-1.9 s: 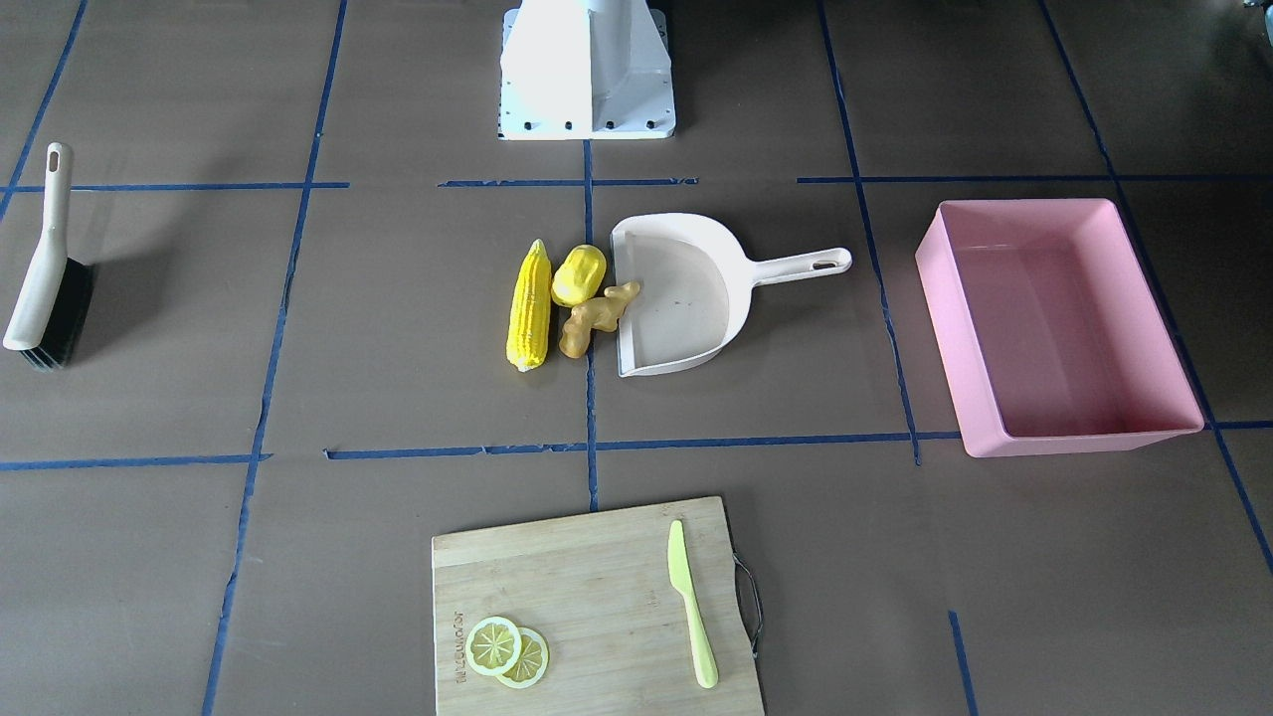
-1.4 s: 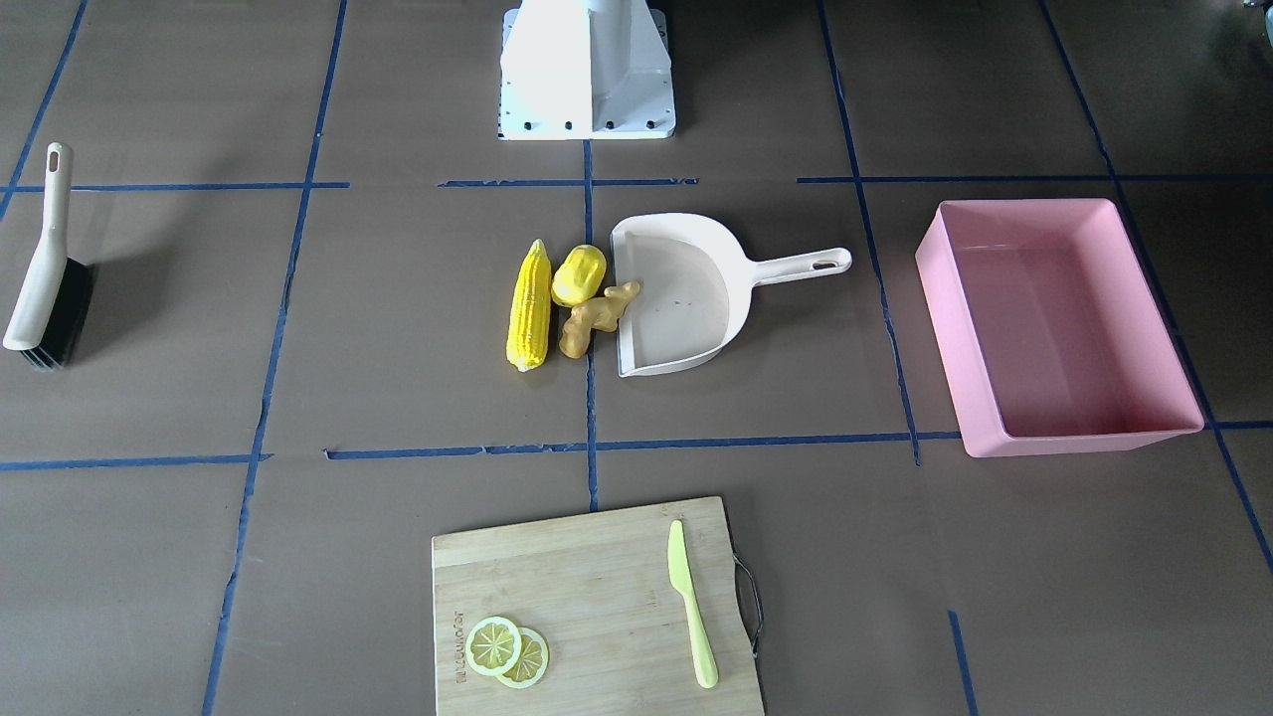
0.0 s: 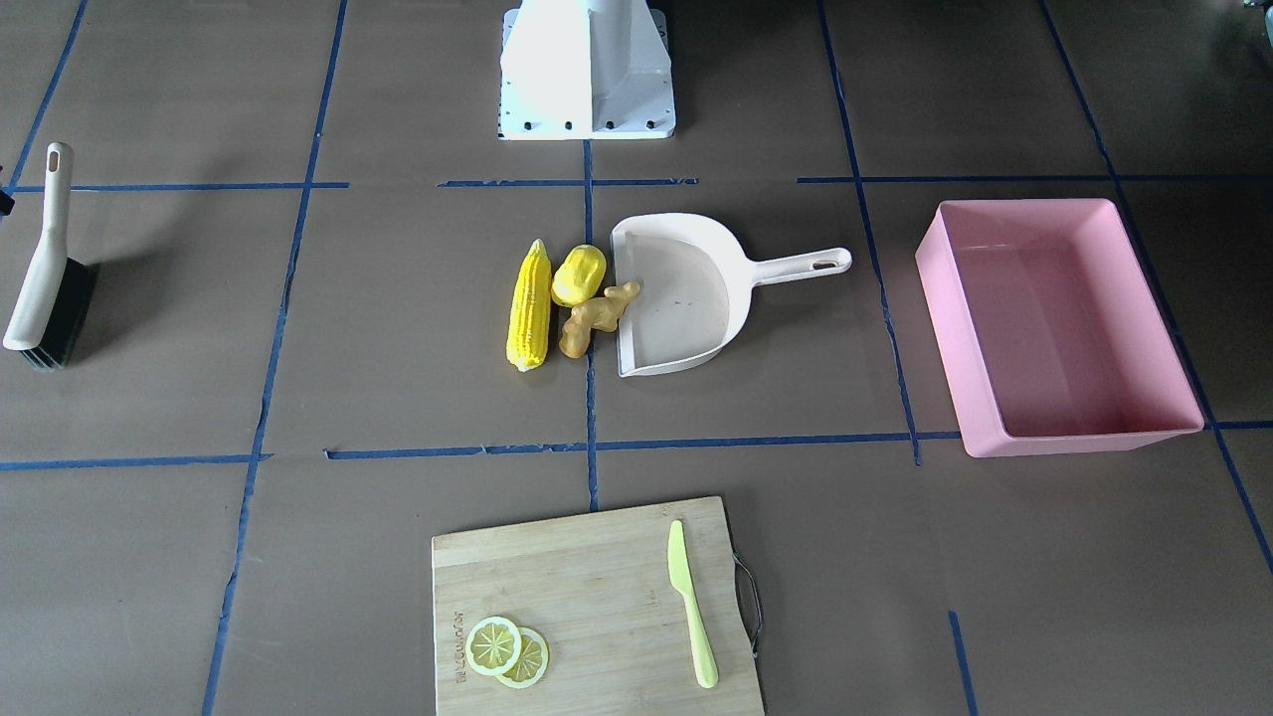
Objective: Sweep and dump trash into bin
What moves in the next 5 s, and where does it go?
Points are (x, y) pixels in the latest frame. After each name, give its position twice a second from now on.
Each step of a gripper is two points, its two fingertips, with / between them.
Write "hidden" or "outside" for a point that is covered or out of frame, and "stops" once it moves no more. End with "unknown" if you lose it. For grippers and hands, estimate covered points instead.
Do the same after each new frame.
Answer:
robot's left gripper: outside/(1251, 177) outside/(1251, 177) outside/(1251, 177) outside/(1250, 177) outside/(1250, 177) outside/(1252, 177) outside/(1265, 200) outside/(1266, 207) outside/(1188, 238) (1081, 305)/(1017, 249) (895, 281)/(858, 218)
robot's right gripper: (35, 243)/outside (96, 249)/(23, 254) (117, 260)/(46, 267) (115, 265)/(66, 270) (103, 266)/(84, 268) (113, 259)/(94, 261) (114, 260)/(95, 262) (115, 262)/(96, 264) stops

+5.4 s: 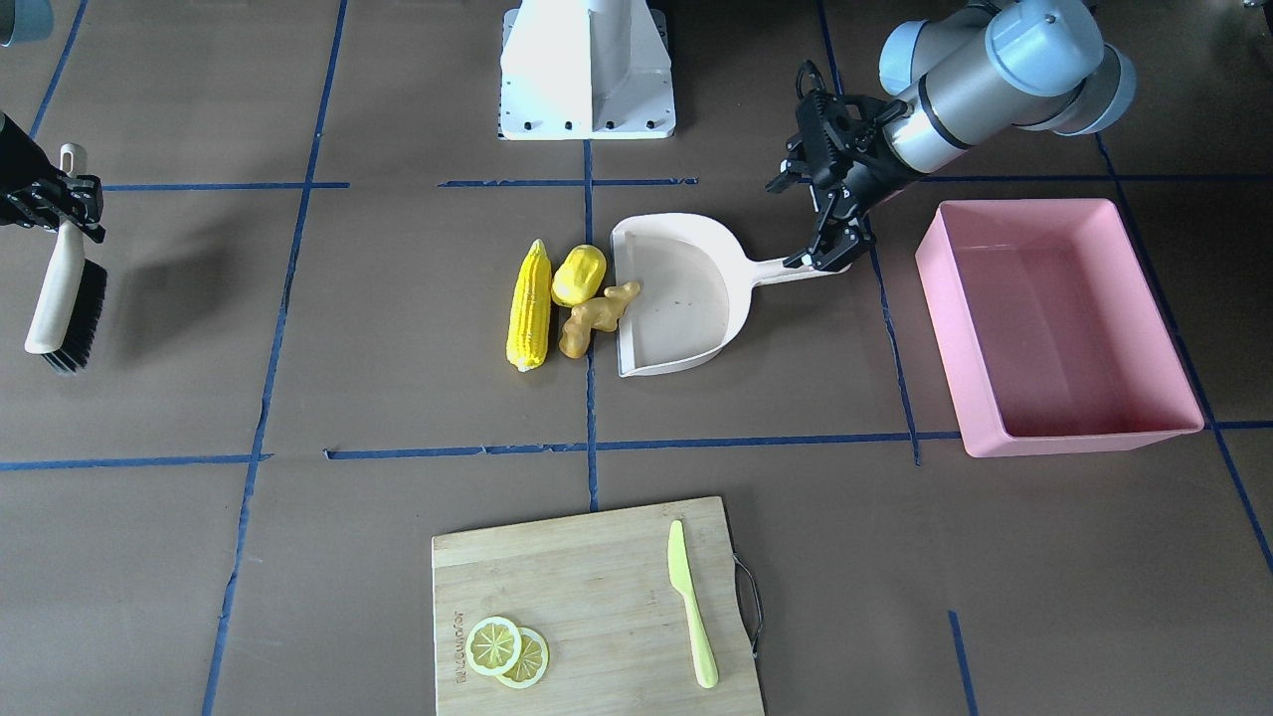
robot's left gripper: (797, 261)/(777, 196) (768, 275)/(754, 216) (776, 297)/(761, 239) (786, 309)/(770, 252) (791, 315)/(775, 260) (786, 312)/(772, 260) (780, 307)/(766, 258) (771, 295)/(765, 272) stops

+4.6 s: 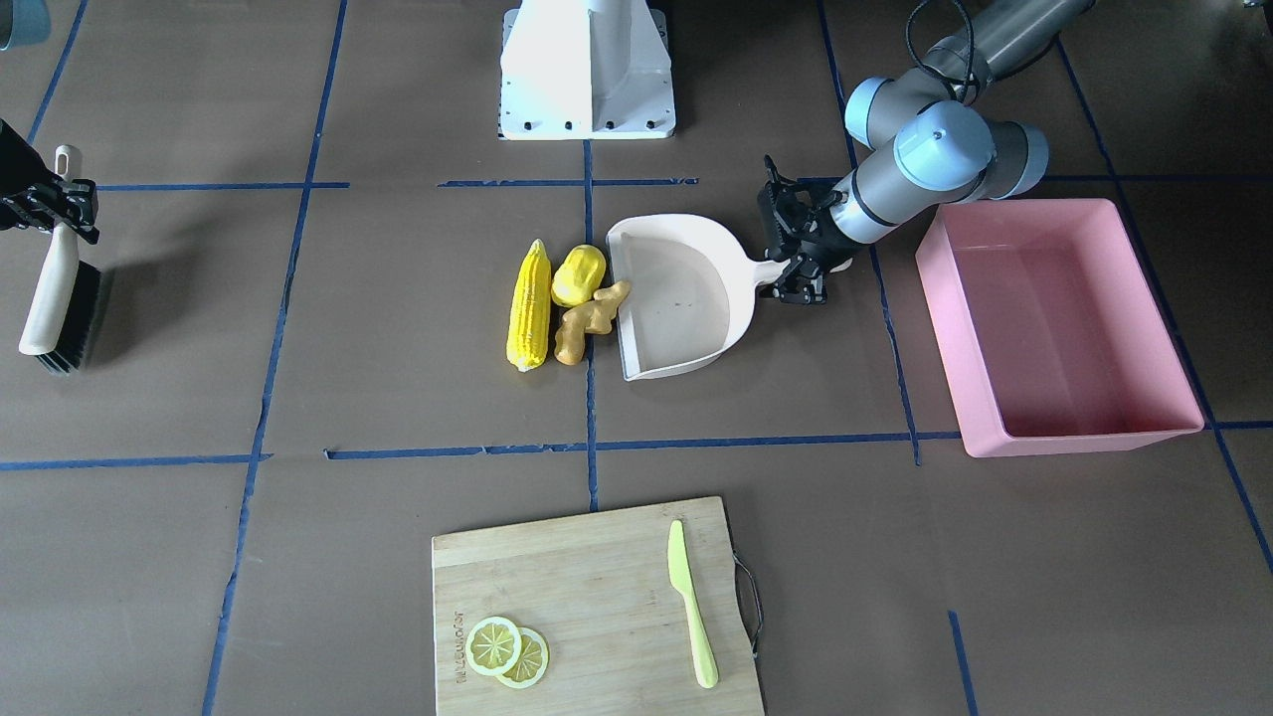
white brush with black bristles: (62, 282) (62, 282) (62, 282) (62, 282) (62, 282) (62, 282) (65, 284) (133, 274) (218, 260) (333, 240) (448, 219)
robot's right gripper: (112, 271)/(93, 273) (111, 271)/(92, 273) (111, 271)/(92, 273) (111, 272)/(92, 274) (111, 272)/(91, 274) (111, 272)/(92, 274) (115, 272)/(97, 273) (164, 255)/(146, 256) (290, 236)/(272, 237) (418, 203)/(400, 204) (482, 191)/(465, 191)

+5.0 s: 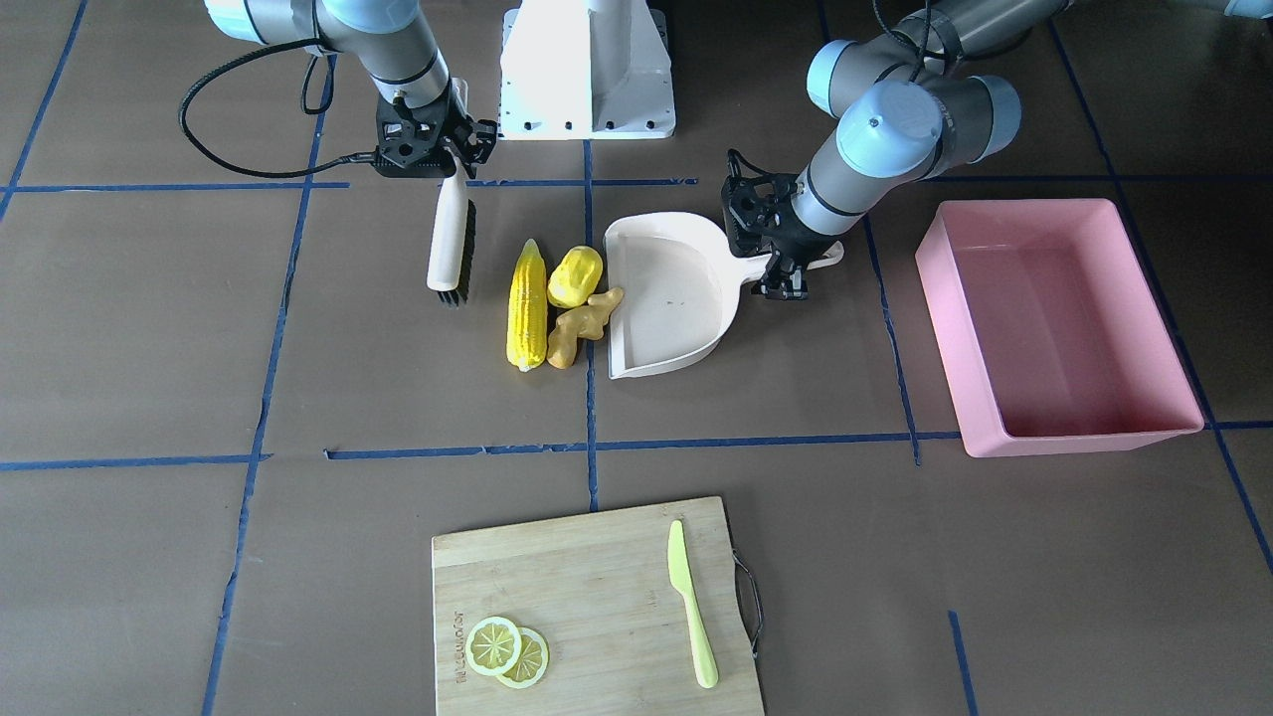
white brush with black bristles: (452, 219) (472, 230) (487, 239) (493, 246) (498, 253) (512, 255) (528, 256) (544, 256) (565, 253) (585, 249) (606, 245)
yellow corn cob: (527, 308) (527, 308) (528, 308) (530, 308) (533, 308) (545, 309) (560, 311) (576, 312) (597, 310) (618, 308) (640, 306)
yellow oval toy vegetable: (575, 276) (575, 276) (575, 276) (577, 276) (579, 276) (588, 272) (600, 267) (611, 262) (634, 261) (657, 259) (680, 257)
tan ginger root: (581, 326) (581, 326) (581, 326) (583, 327) (585, 328) (592, 333) (600, 340) (609, 346) (627, 347) (646, 347) (664, 348)
robot's right gripper: (483, 191)/(466, 191) (503, 197)/(487, 198) (516, 216)/(499, 217) (511, 234)/(494, 235) (528, 232)/(510, 232) (548, 233)/(531, 234) (557, 232)/(541, 234) (572, 235)/(555, 237) (593, 237)/(576, 238) (613, 230)/(596, 232) (627, 220)/(610, 223)

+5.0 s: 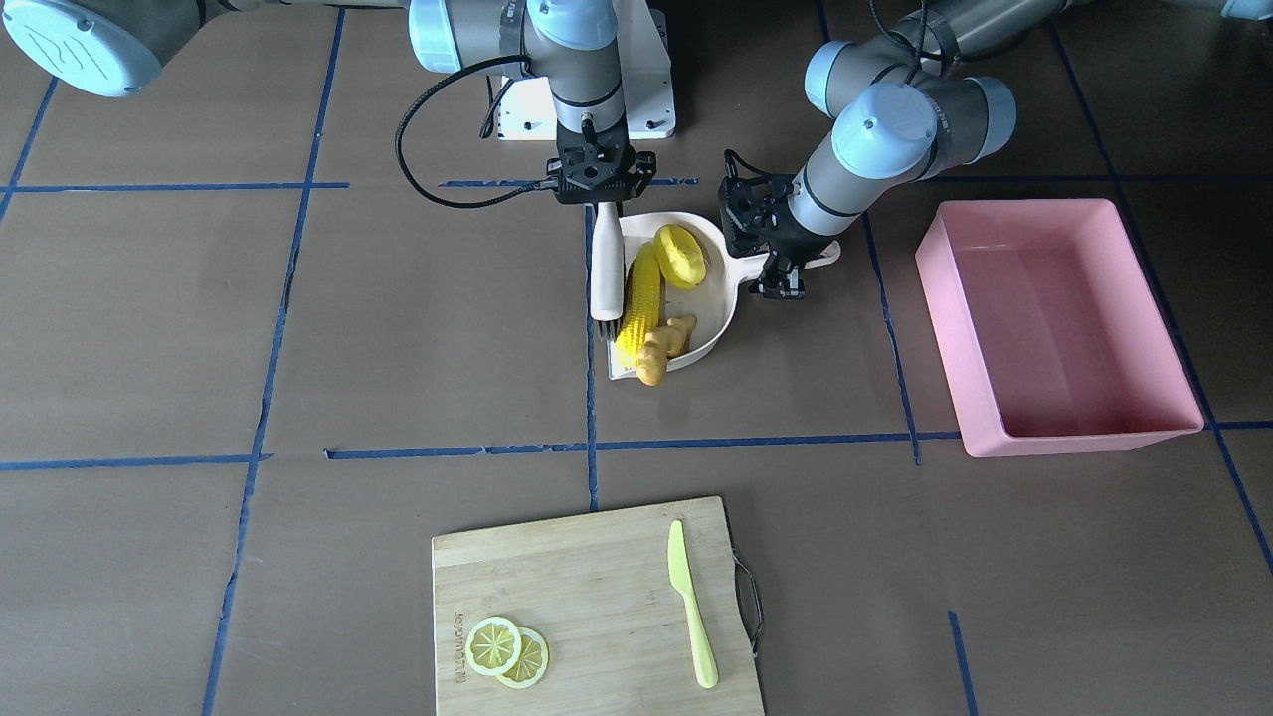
white brush with black bristles: (607, 245) (616, 238) (625, 230) (629, 225) (613, 225) (596, 225) (571, 233) (534, 252) (521, 258) stops
white dustpan: (682, 290) (682, 290) (682, 290) (682, 290) (682, 290) (682, 290) (679, 287) (670, 280) (671, 281) (721, 297) (798, 319)
yellow corn cob: (640, 306) (650, 303) (659, 301) (665, 298) (661, 298) (657, 298) (650, 296) (641, 290) (645, 290) (701, 305) (784, 327)
yellow oval toy vegetable: (680, 257) (685, 257) (689, 257) (692, 257) (691, 257) (691, 257) (688, 254) (682, 246) (683, 246) (731, 256) (803, 270)
tan ginger root: (664, 348) (676, 341) (687, 334) (696, 328) (694, 326) (691, 325) (688, 322) (682, 316) (690, 314) (752, 325) (843, 341)
robot's left gripper: (764, 291)/(760, 271) (764, 291)/(760, 271) (765, 291)/(760, 272) (765, 292)/(760, 272) (765, 292)/(760, 272) (764, 292)/(759, 272) (760, 289)/(756, 269) (754, 285)/(749, 265) (755, 279)/(749, 259) (792, 289)/(783, 268) (889, 292)/(875, 270)
robot's right gripper: (627, 220)/(610, 222) (642, 212)/(626, 214) (646, 204)/(629, 206) (649, 200)/(632, 203) (639, 194)/(622, 197) (628, 192)/(611, 196) (585, 215)/(568, 218) (550, 232)/(532, 234) (539, 237)/(521, 239) stops

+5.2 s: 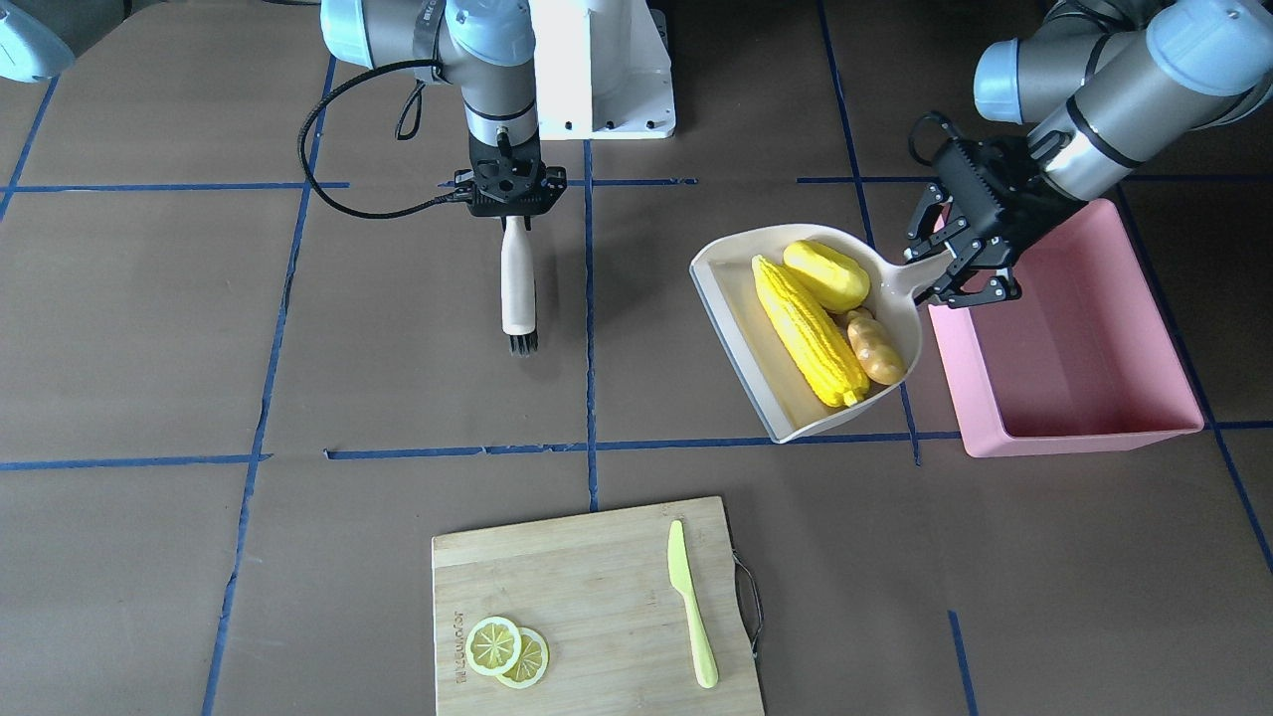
white dustpan: (821, 326) (949, 333) (1057, 338) (1127, 338) (1197, 338) (1244, 340) (1261, 342) (1267, 345) (1271, 348) (1216, 337) (1170, 328)
yellow corn cob: (810, 334) (940, 339) (1051, 342) (1120, 343) (1189, 344) (1071, 350) (1013, 349) (998, 344) (982, 338) stops
yellow oval toy vegetable: (825, 274) (946, 277) (1050, 279) (1123, 281) (1196, 282) (1196, 284) (1157, 288) (1109, 293) (1060, 298) (1057, 306) (1058, 312)
tan ginger root: (871, 346) (1013, 348) (1129, 348) (1195, 342) (1261, 335) (1172, 322) (1101, 323) (1053, 329) (1004, 336) stops
robot's left gripper: (922, 296)/(908, 274) (1050, 292)/(1030, 271) (1162, 275)/(1140, 255) (1239, 267)/(1215, 248) outside outside outside outside outside outside (1266, 264)/(1244, 242)

